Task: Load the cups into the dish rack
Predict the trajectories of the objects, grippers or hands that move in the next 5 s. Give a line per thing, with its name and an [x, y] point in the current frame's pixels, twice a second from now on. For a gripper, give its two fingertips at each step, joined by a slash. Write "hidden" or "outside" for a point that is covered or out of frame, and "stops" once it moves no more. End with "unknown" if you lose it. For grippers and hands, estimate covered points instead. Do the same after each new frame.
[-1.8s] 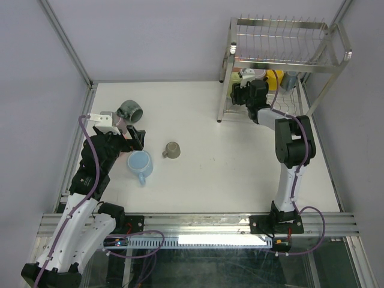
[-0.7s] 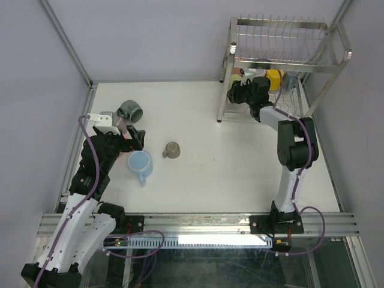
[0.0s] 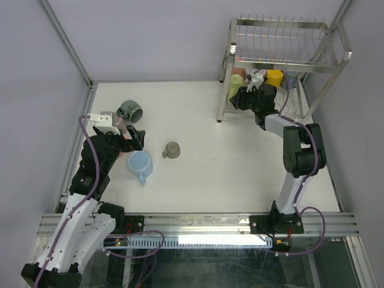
light blue mug: [140, 165] [140, 165] [140, 165] [140, 165] [140, 165] [140, 165] [141, 165] [151, 160] [158, 157] stops
robot's left gripper: [122, 130]/[144, 130] [122, 130]/[144, 130] [122, 130]/[144, 131] [124, 130]/[145, 131] [135, 139]/[153, 137] [128, 148]/[131, 146] [121, 160]/[121, 160] [137, 163]/[138, 163] [151, 165]/[152, 165] [143, 154]/[144, 154] [122, 143]/[135, 138]
robot's right gripper: [231, 99]/[237, 98] [233, 106]/[236, 105] [230, 108]/[230, 108] [229, 120]/[229, 120] [227, 138]/[227, 138] [226, 144]/[228, 140] [206, 147]/[207, 139] [185, 175]/[184, 166] [172, 175]/[177, 167] [165, 169]/[172, 161] [162, 165]/[170, 159]

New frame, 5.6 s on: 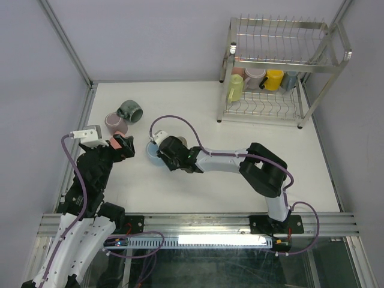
light blue mug: [158, 154] [158, 159] [161, 161] [167, 153] [201, 139] [236, 125] [266, 112] [266, 103] [256, 100] [254, 99] [255, 96]
robot's right gripper: [167, 163]/[169, 161] [167, 165]/[169, 163] [171, 166]/[172, 163] [179, 157]/[180, 154] [216, 141]/[217, 139] [258, 127]/[260, 125] [273, 122]/[275, 120] [271, 112]/[274, 111] [260, 110]/[262, 108] [259, 107]/[261, 106] [259, 105]/[261, 104]

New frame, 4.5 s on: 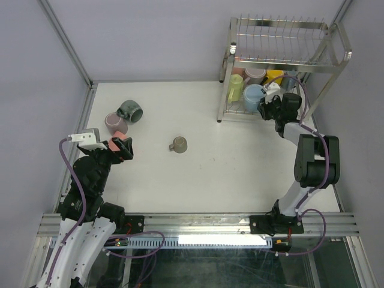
metal dish rack: [279, 68] [279, 68] [279, 68] [279, 68] [279, 68] [279, 68] [279, 68] [279, 69] [280, 73] [281, 77] [281, 77]
pale yellow-green mug: [235, 87] [235, 87] [235, 87] [235, 87] [235, 87] [235, 87] [235, 87] [235, 88] [235, 92] [235, 95] [235, 96]
robot's left gripper: [108, 141]/[130, 138] [108, 141]/[130, 138] [107, 141]/[130, 138] [108, 141]/[130, 138] [107, 141]/[130, 137] [107, 141]/[130, 137] [107, 141]/[130, 137] [107, 141]/[130, 138] [109, 141]/[131, 138] [117, 140]/[138, 139] [118, 140]/[139, 138]
robot's right gripper: [259, 107]/[261, 106] [259, 104]/[261, 104] [258, 102]/[261, 102] [256, 99]/[259, 100] [250, 98]/[258, 98] [246, 98]/[255, 97] [241, 96]/[249, 96] [238, 94]/[247, 94] [237, 102]/[244, 102] [236, 108]/[244, 107] [231, 112]/[237, 113]

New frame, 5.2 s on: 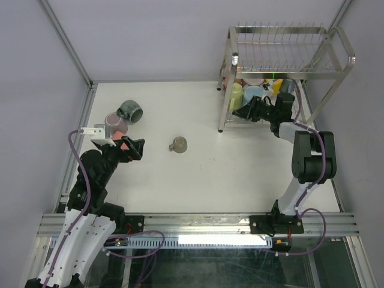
small grey-brown cup: [179, 145] [179, 145] [179, 145] [181, 145] [187, 147] [189, 149] [189, 149] [189, 149] [193, 148] [197, 147] [210, 145]
robot's left gripper: [123, 140]/[143, 139] [147, 145]/[153, 143] [159, 146]/[159, 146] [170, 144]/[170, 144] [190, 152]/[190, 153] [186, 152]/[188, 152] [156, 150]/[172, 151] [151, 153]/[168, 153] stops
robot's right gripper: [233, 112]/[237, 113] [234, 121]/[237, 121] [237, 142]/[241, 137] [225, 167]/[225, 158] [215, 156]/[216, 148] [207, 158]/[211, 150] [192, 157]/[200, 148] [191, 156]/[198, 151] [193, 155]/[194, 153] [198, 156]/[199, 155] [215, 154]/[216, 152]

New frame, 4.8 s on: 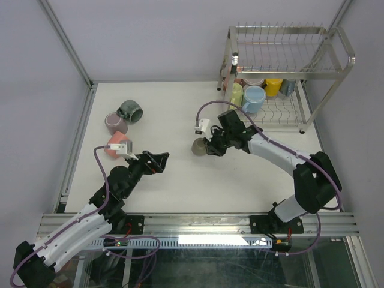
small grey-brown cup: [200, 147] [229, 140] [254, 131] [270, 123] [277, 115] [279, 111] [276, 108] [274, 106] [273, 103] stops
robot's right gripper: [208, 152]/[208, 151] [235, 147]/[235, 146] [262, 139]/[263, 137] [274, 132]/[275, 131] [280, 123]/[282, 122] [282, 118]/[283, 117] [277, 116]/[279, 116] [273, 113]/[275, 113] [272, 109]/[273, 109] [270, 107]/[274, 106] [269, 110]/[275, 108]

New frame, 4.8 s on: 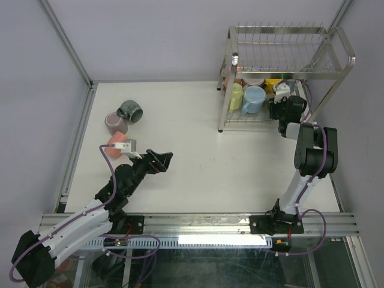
dark green mug: [130, 111] [130, 111] [130, 111] [130, 111] [130, 111] hidden [130, 111] [131, 112] [134, 113] [143, 122] [137, 127]
robot's left gripper: [156, 153]/[171, 152] [156, 153]/[171, 152] [154, 154]/[170, 153] [148, 147]/[167, 146] [132, 124]/[153, 121] [122, 101]/[144, 99] [113, 100]/[130, 95] [118, 99]/[128, 93] [128, 103]/[135, 100] [149, 108]/[156, 106] [146, 110]/[155, 108]
robot's right gripper: [269, 107]/[275, 106] [268, 112]/[276, 109] [266, 117]/[273, 113] [258, 131]/[264, 126] [232, 145]/[234, 138] [220, 148]/[222, 142] [220, 153]/[222, 147] stops

